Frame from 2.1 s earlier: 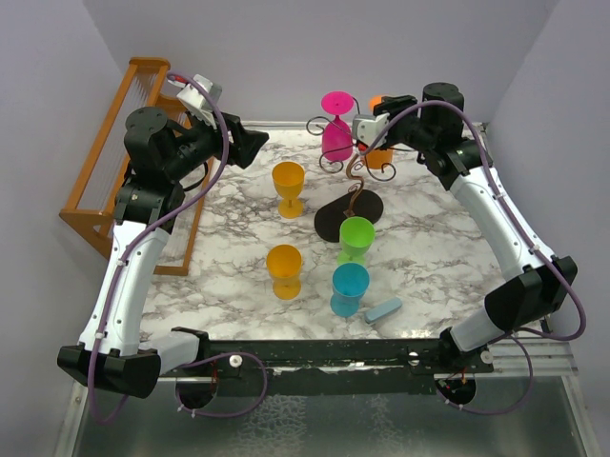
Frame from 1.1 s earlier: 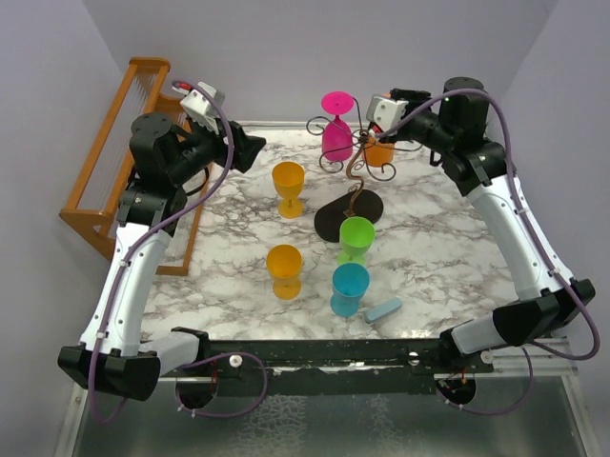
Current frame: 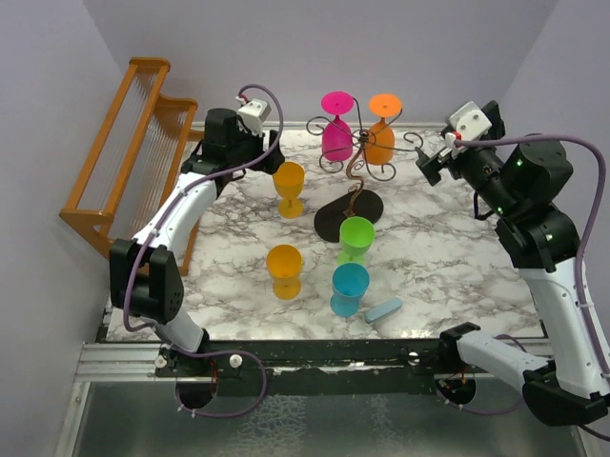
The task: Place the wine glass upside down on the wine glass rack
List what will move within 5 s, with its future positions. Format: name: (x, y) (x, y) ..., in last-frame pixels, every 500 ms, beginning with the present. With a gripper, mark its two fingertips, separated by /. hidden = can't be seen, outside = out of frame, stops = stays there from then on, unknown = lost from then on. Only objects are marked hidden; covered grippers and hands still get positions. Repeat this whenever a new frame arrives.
yellow wine glass: (289, 188) (289, 188) (289, 188) (276, 181) (257, 146) (257, 115) (279, 100) (299, 103) (307, 108) (311, 111) (314, 114)
robot's left gripper: (262, 150)/(284, 158) (273, 166)/(283, 169) (276, 171)/(278, 171) (263, 164)/(264, 164) (223, 132)/(225, 132) (216, 93)/(218, 94) (251, 85)/(252, 86) (269, 86)/(270, 87) (279, 91)/(280, 91) (283, 93)/(284, 94) (286, 97)/(288, 98)
robot's right gripper: (418, 145)/(460, 111) (419, 145)/(461, 112) (419, 145)/(462, 112) (418, 148)/(459, 116) (404, 147)/(441, 112) (374, 142)/(399, 110) (359, 130)/(375, 109) (355, 126)/(365, 118) (350, 125)/(358, 121) (350, 124)/(354, 123) (349, 125)/(350, 125)

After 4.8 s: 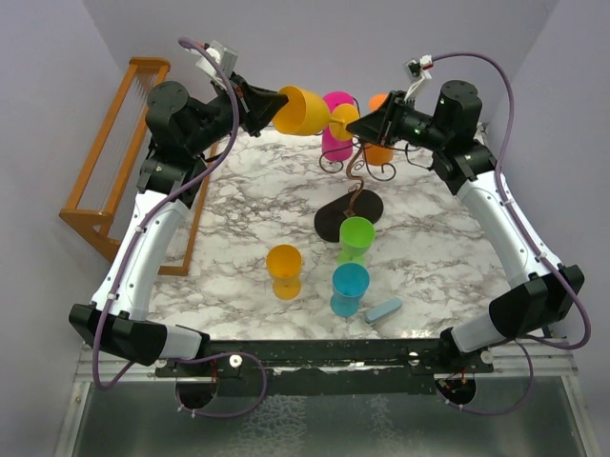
yellow wine glass: (313, 113) (315, 115) (334, 103) (373, 82) (434, 88) (484, 99) (467, 125) (447, 138) (426, 149) (414, 152) (404, 157)
robot's left gripper: (286, 95)/(287, 96) (284, 98)/(291, 104) (267, 104)/(286, 117) (236, 109)/(270, 129) (215, 116)/(253, 133) (213, 116)/(251, 134) (215, 121)/(252, 139) stops
robot's right gripper: (348, 126)/(351, 125) (352, 120)/(353, 120) (375, 104)/(377, 104) (430, 77)/(432, 76) (521, 70)/(523, 70) (531, 100)/(534, 100) (501, 113)/(503, 112) (468, 108)/(469, 106) (445, 118)/(445, 116) (428, 119)/(429, 118) (418, 123)/(418, 121)

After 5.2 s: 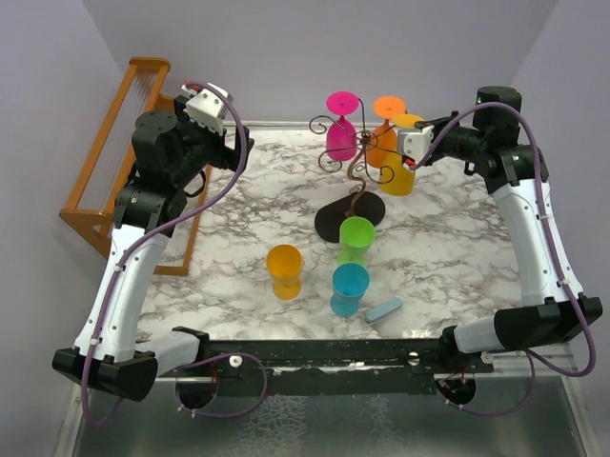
yellow wine glass: (400, 159) (396, 165) (400, 170) (405, 175) (410, 174) (412, 172) (408, 172) (405, 171) (403, 169) stops
robot's left gripper: (217, 121)/(254, 140) (218, 121)/(254, 140) (220, 122)/(256, 141) (222, 124)/(257, 144) (222, 125)/(258, 144) (222, 125)/(258, 145) (223, 126)/(258, 146) (224, 126)/(259, 147) (226, 130)/(260, 150) (234, 141)/(267, 163) (271, 191)/(289, 221)
robot's right gripper: (415, 126)/(415, 124) (411, 130)/(411, 128) (416, 133)/(416, 131) (421, 142)/(421, 140) (427, 140)/(427, 138) (425, 140)/(426, 136) (421, 141)/(421, 135) (416, 146)/(417, 135) (409, 150)/(410, 136) (401, 161)/(402, 145) (400, 160)/(405, 135)

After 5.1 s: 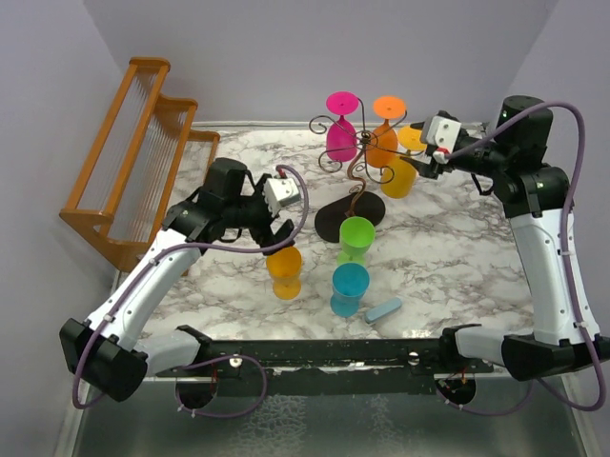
yellow wine glass: (285, 270) (285, 271) (285, 271) (281, 253) (255, 182) (267, 142) (278, 108) (287, 114) (292, 118) (298, 122) (308, 114)
robot's left gripper: (282, 212)/(295, 242) (287, 238)/(292, 255) (288, 253)/(288, 255) (281, 233)/(281, 234) (240, 165)/(241, 166) (227, 96)/(228, 96) (250, 94)/(251, 94) (259, 98)/(259, 98) (264, 102)/(265, 103) (269, 109)/(275, 114) (247, 115)/(270, 137)
robot's right gripper: (401, 155)/(410, 127) (409, 146)/(425, 116) (409, 147)/(426, 117) (406, 145)/(430, 108) (385, 141)/(402, 114) (361, 125)/(370, 108) (331, 133)/(340, 121) (330, 126)/(336, 118) (330, 122)/(332, 120) (334, 114)/(335, 114) (349, 96)/(350, 95)

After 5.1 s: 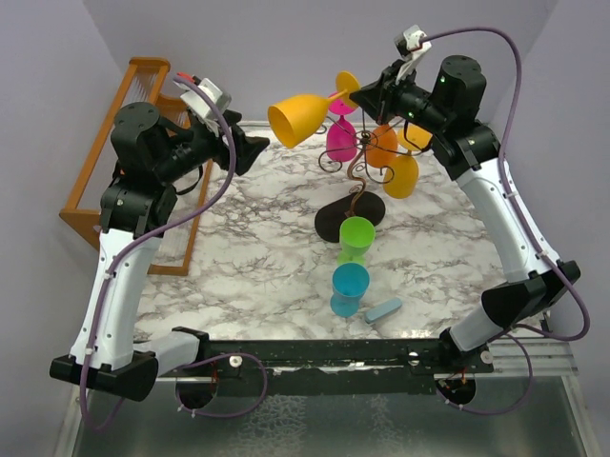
yellow wine glass: (309, 113) (308, 124) (303, 139) (302, 149) (310, 152) (314, 152) (318, 150) (319, 149) (317, 148) (314, 148) (312, 149)
robot's left gripper: (243, 115)/(268, 138) (212, 109)/(250, 135) stops
robot's right gripper: (350, 94)/(351, 94) (348, 96)/(349, 95) (340, 109)/(341, 107) (337, 119)/(338, 118) (341, 121)/(342, 120) (343, 119)/(343, 118) (343, 118)/(344, 116) (340, 118)/(341, 116) (335, 118)/(336, 117) (329, 118)/(330, 117) (325, 119)/(326, 117)

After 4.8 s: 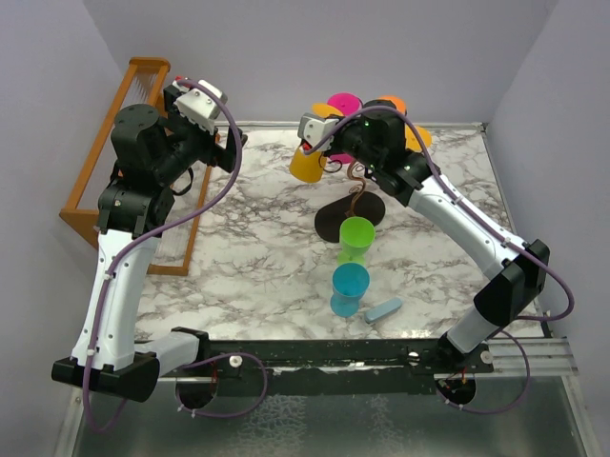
robot's right gripper: (327, 118)/(328, 116) (323, 121)/(324, 119) (319, 122)/(320, 119) (317, 120)/(318, 117) (315, 124)/(315, 120) (309, 123)/(310, 120) (307, 124)/(307, 122) (305, 123)/(305, 122) (300, 131)/(300, 129) (301, 133)/(301, 131) (305, 140)/(305, 137)

